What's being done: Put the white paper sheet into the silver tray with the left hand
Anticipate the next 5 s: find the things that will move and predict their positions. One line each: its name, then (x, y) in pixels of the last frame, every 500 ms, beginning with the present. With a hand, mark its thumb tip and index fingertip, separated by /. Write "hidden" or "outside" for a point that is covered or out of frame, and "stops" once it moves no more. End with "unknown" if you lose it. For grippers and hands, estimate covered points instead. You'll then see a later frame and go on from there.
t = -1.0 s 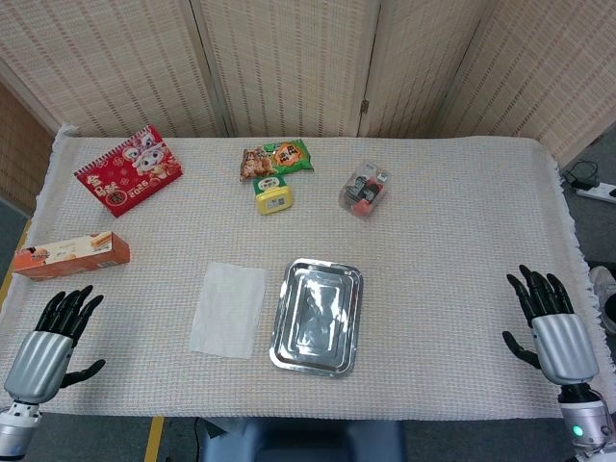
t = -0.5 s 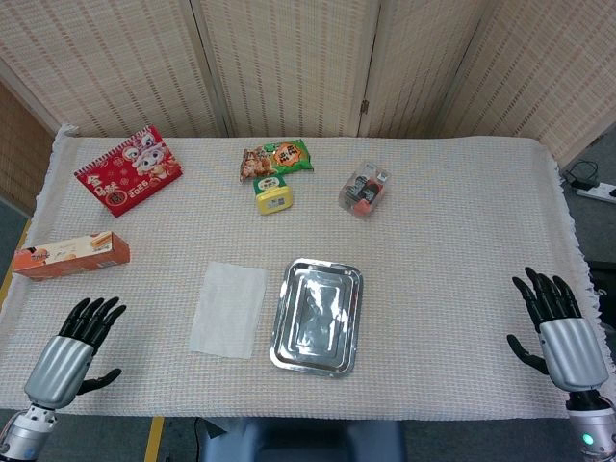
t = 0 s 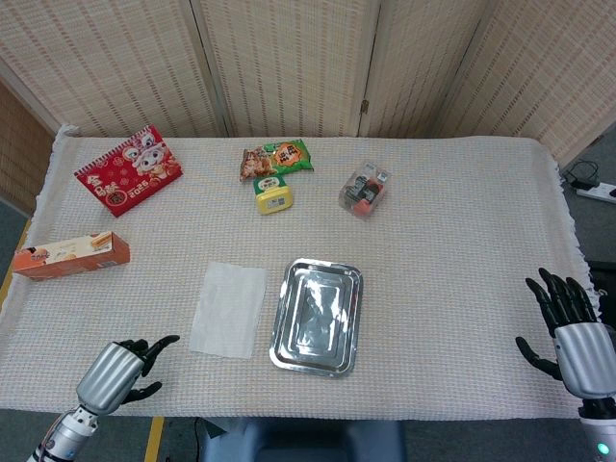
white paper sheet: (229, 310) (229, 310) (229, 310) (229, 310) (229, 310) (230, 308) (228, 305) (224, 291) (244, 285) (280, 311) (309, 326)
left robot hand: (161, 384)/(179, 338) (194, 376)/(206, 346) (207, 366)/(219, 341) (209, 360)/(221, 337) (211, 354)/(221, 335) (212, 352)/(216, 341) (211, 345)/(212, 339) (204, 326)/(203, 322) (223, 323)/(223, 318) (261, 348)/(262, 342) (292, 364)/(294, 358)
right robot hand: (517, 338)/(526, 279) (528, 327)/(547, 269) (528, 328)/(545, 269) (526, 330)/(542, 270) (526, 329)/(541, 269) (526, 330)/(541, 270) (526, 331)/(540, 272) (526, 333)/(542, 273) (534, 335)/(553, 273) (541, 338)/(565, 275) (548, 340)/(576, 277)

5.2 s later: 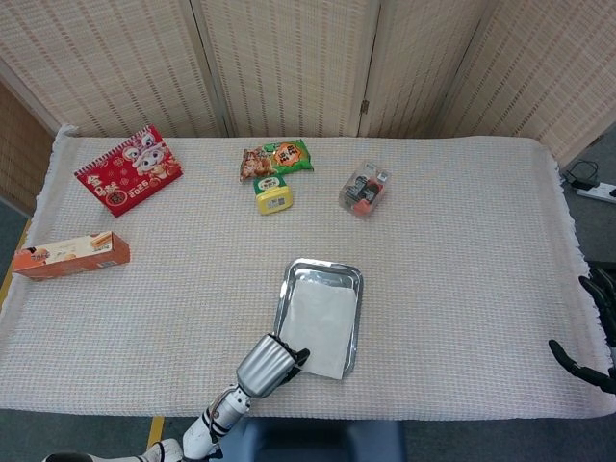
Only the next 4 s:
left robot hand: (301, 367)/(304, 361) (298, 362)/(307, 348) (299, 362)/(319, 333) (302, 363)/(332, 320) (307, 365)/(338, 319) (306, 363)/(339, 317) (302, 363)/(331, 317) (303, 367)/(333, 315) (269, 357)/(294, 302)
right robot hand: (551, 341)/(580, 277) (545, 343)/(571, 279) (546, 344)/(571, 280) (546, 346)/(572, 281) (547, 347)/(572, 282) (560, 347)/(592, 283) (583, 347)/(614, 284) (582, 347)/(614, 286) (556, 349)/(586, 286)

